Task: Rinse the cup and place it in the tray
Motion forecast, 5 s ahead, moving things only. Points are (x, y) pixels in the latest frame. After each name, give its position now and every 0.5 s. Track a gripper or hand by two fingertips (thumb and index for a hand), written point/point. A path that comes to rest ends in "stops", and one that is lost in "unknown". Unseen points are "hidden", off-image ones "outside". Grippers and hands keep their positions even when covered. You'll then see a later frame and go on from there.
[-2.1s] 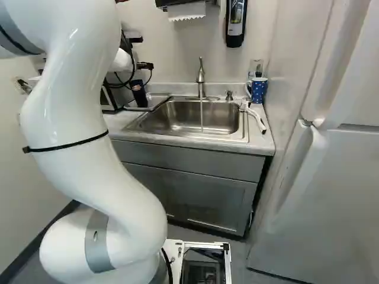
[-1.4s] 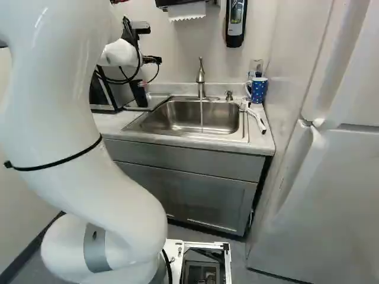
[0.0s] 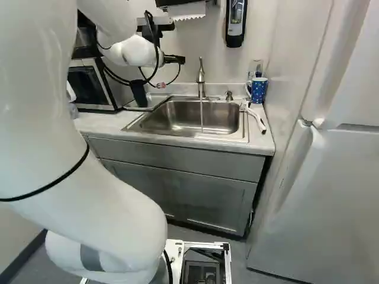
black robot gripper: (155, 59)/(184, 60) (162, 55)/(189, 56) (168, 50)/(195, 51) (174, 47)/(200, 47) (177, 44)/(203, 45) (178, 43)/(203, 43) (181, 41)/(205, 42) (181, 42)/(206, 43) (182, 45)/(206, 45) stops

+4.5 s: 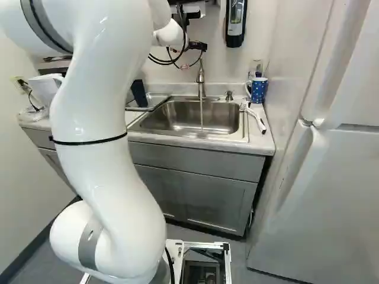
black robot gripper: (182, 47)/(206, 48) (182, 47)/(205, 48) (181, 48)/(204, 48) (180, 49)/(203, 49) (180, 51)/(203, 51) (179, 53)/(203, 53) (178, 55)/(203, 54) (178, 57)/(202, 56) (176, 60)/(201, 59) (174, 62)/(199, 62) (174, 63)/(198, 62)

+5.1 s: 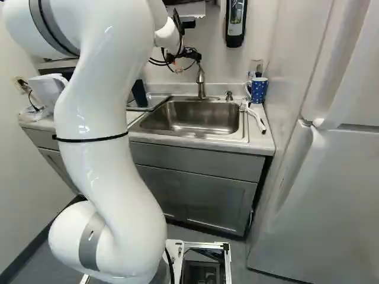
black robot gripper: (174, 63)/(198, 62) (174, 63)/(198, 62) (170, 61)/(196, 60) (167, 59)/(193, 59) (164, 57)/(191, 57) (160, 63)/(187, 64) (156, 71)/(185, 73) (155, 77)/(186, 81) (154, 84)/(187, 89) (158, 85)/(194, 90) (160, 86)/(195, 91)

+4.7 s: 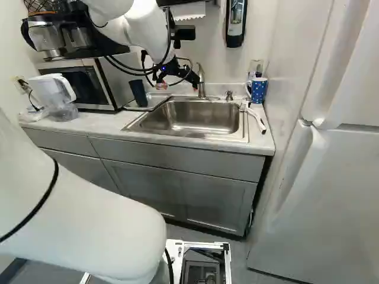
human hand: outside outside outside outside outside outside outside outside (378, 278)/(374, 283) (370, 267)/(362, 273) outside

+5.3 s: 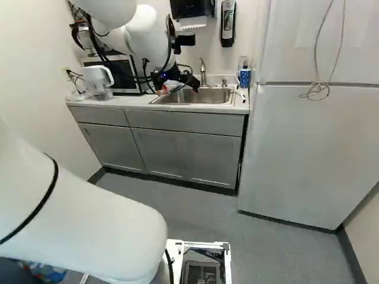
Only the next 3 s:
black robot gripper: (163, 90)/(197, 93) (165, 97)/(197, 99) (166, 106)/(196, 107) (165, 114)/(195, 116) (163, 122)/(193, 124) (161, 127)/(191, 130) (159, 131)/(190, 135)

